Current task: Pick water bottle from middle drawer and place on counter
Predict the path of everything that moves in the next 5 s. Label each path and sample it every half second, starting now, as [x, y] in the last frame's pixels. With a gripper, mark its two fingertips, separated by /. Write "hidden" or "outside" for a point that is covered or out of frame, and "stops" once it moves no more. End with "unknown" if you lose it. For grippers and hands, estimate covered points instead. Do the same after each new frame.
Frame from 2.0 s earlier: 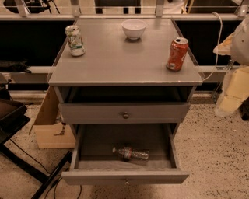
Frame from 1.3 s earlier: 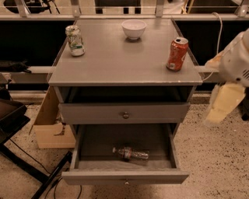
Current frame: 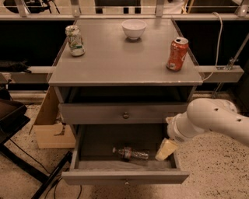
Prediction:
robot gripper with yellow fingers: [158, 159]/[167, 119] [156, 158]/[165, 119] [153, 157]/[161, 119] [145, 154]/[152, 119] [143, 157]/[150, 124] [141, 163]/[147, 130] [136, 167]/[140, 135] [132, 166]/[137, 135] [130, 163]/[135, 134] [129, 159]/[132, 141] [130, 156]/[132, 145]

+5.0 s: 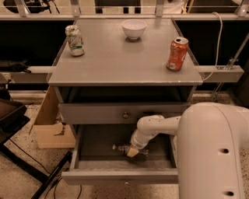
clear plastic water bottle: [131, 150] [132, 150] [136, 150] [142, 135] [148, 121] [152, 104] [153, 81] [153, 66] [144, 54] [147, 55] [138, 49]
robot gripper with yellow fingers: [130, 156]/[132, 145] [131, 156]/[133, 144] [134, 157]/[136, 142] [140, 143]/[141, 127] [146, 129]/[146, 112] [150, 113]/[149, 95] [150, 91]/[150, 72] [150, 76]/[150, 56] [141, 63]/[143, 43] [142, 63]/[146, 43] [132, 57]/[137, 39]

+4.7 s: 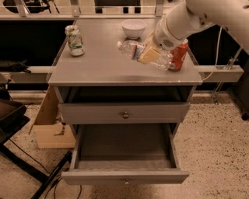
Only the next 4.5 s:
clear plastic water bottle: [146, 55] [133, 47] [120, 46] [109, 52] [103, 50] [101, 44] [102, 44] [101, 43] [101, 46] [100, 51]
robot gripper with yellow fingers: [141, 62]/[146, 43] [127, 55]/[133, 38] [114, 53]/[121, 38] [103, 57]/[111, 45] [97, 53]/[107, 43] [94, 47]/[106, 37] [95, 47]/[107, 37] [94, 46]/[107, 37] [91, 49]/[112, 35] [86, 53]/[120, 33]

